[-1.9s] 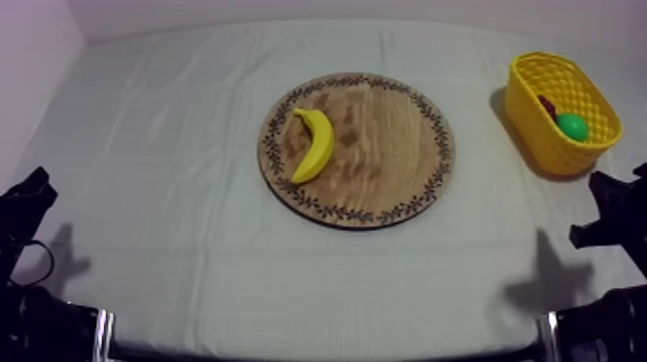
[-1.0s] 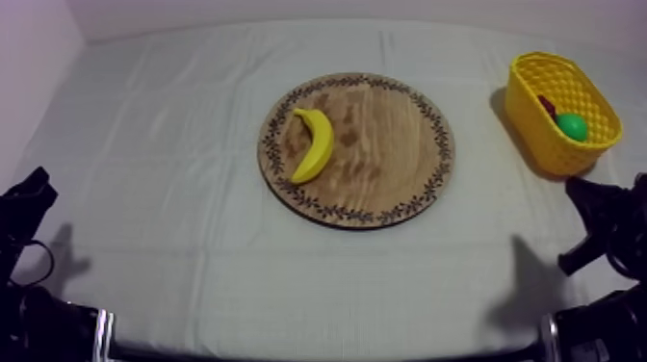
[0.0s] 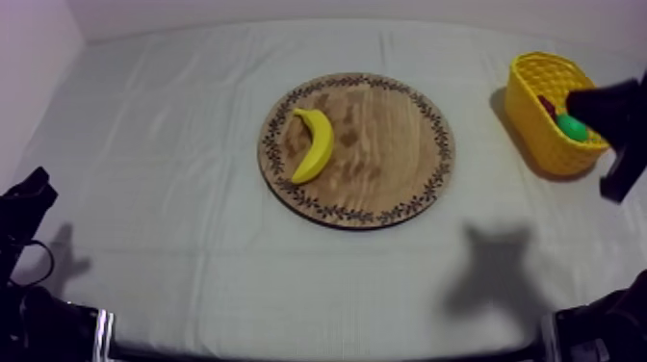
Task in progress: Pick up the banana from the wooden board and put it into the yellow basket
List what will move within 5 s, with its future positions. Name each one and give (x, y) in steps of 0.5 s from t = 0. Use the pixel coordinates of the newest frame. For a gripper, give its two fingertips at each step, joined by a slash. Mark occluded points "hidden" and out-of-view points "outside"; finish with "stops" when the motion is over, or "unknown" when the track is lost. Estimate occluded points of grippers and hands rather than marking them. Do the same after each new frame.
yellow banana: (316, 145) (316, 145) (316, 145) (316, 145) (316, 145) (316, 145) (316, 145) (316, 145) (316, 145) (314, 146) (319, 125)
robot's right gripper: (574, 98)/(574, 98) outside (370, 17)/(371, 17) (347, 34)/(347, 33) (334, 25)/(336, 24) (304, 38)/(367, 31) (298, 87)/(370, 74) (297, 133)/(362, 117) (289, 141)/(349, 128) (300, 143)/(336, 136) (313, 130)/(339, 124)

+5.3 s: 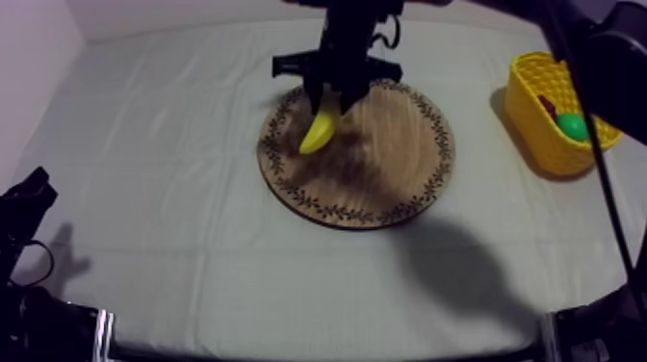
yellow banana: (322, 112) (348, 53) (435, 26) (525, 37) (586, 51) (593, 77) (573, 105) (564, 116) stops
robot's right gripper: (317, 103)/(346, 97) (343, 45)/(375, 41) (425, 22)/(454, 20) (521, 30)/(545, 29) (583, 47)/(605, 45) (592, 69)/(612, 67) (558, 108)/(580, 105) (540, 112)/(586, 107) (560, 98)/(606, 94) (583, 96)/(614, 94) (603, 109)/(615, 108)

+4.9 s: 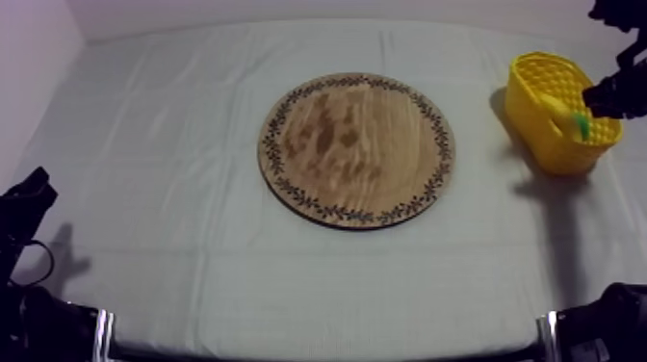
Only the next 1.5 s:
robot's right gripper: (596, 105)/(614, 104) (624, 138)/(625, 138) (607, 171)/(608, 171) (598, 183)/(599, 183)

